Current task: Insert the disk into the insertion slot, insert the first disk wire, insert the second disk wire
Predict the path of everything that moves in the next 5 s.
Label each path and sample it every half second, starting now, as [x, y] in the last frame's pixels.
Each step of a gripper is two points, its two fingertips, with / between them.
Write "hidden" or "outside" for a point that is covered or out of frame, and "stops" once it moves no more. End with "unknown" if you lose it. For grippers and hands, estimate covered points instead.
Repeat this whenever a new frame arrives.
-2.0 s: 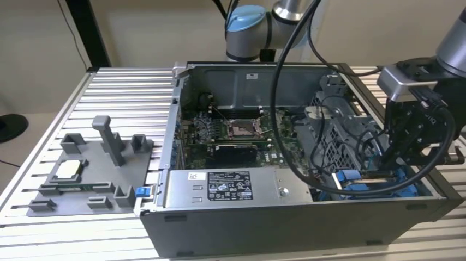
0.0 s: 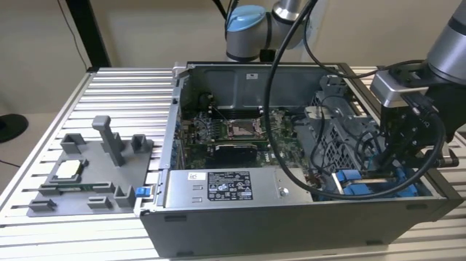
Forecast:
gripper: [386, 165]/[386, 165] [386, 165]/[386, 165] [387, 166]/[387, 166] [387, 166]/[387, 166] [387, 166]/[387, 166] [385, 169]/[385, 169] [384, 170]/[384, 170] [384, 170]/[384, 170] [375, 145]/[405, 186] [379, 138]/[410, 180] [384, 131]/[417, 173]

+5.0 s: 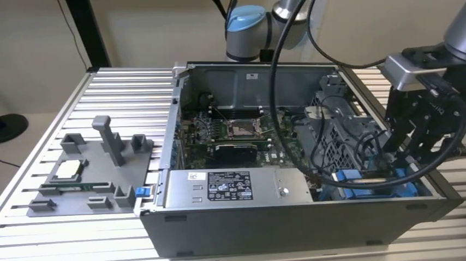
gripper: [384, 131]/[417, 173] [387, 125]/[422, 168] [387, 125]/[422, 168] [389, 125]/[424, 167] [395, 125]/[431, 167] [401, 125]/[438, 167] [404, 125]/[441, 166] [402, 121]/[437, 164] [401, 121]/[434, 164] stops

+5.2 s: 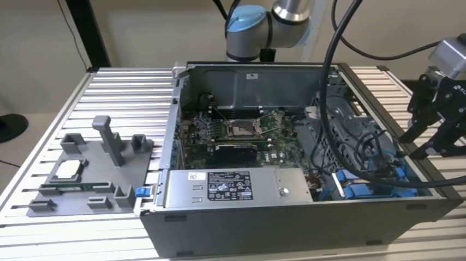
gripper: [401, 122]/[433, 167] [400, 125]/[431, 169] [398, 126]/[428, 171] [397, 124]/[425, 169] [399, 126]/[427, 172] [399, 127]/[426, 173] [398, 128]/[424, 174] [398, 128]/[423, 174] [397, 128]/[422, 174] [397, 128]/[422, 174] [403, 153]/[403, 153]

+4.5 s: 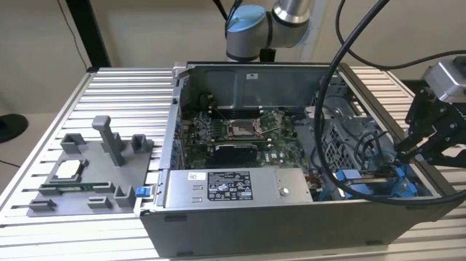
blue disk data cable: [387, 154] [387, 154] [387, 153] [386, 152] [382, 151] [377, 150] [370, 148] [368, 152] [368, 156] [367, 159] [366, 160]
gripper: [397, 128]/[422, 174] [403, 153]/[403, 153] [404, 150]/[404, 150] [403, 147]/[403, 147] [400, 144]/[400, 144] [388, 144]/[388, 144] [378, 144]/[378, 144] [377, 145]/[377, 145] [376, 154]/[376, 154] [377, 162]/[377, 162] [374, 164]/[374, 164]

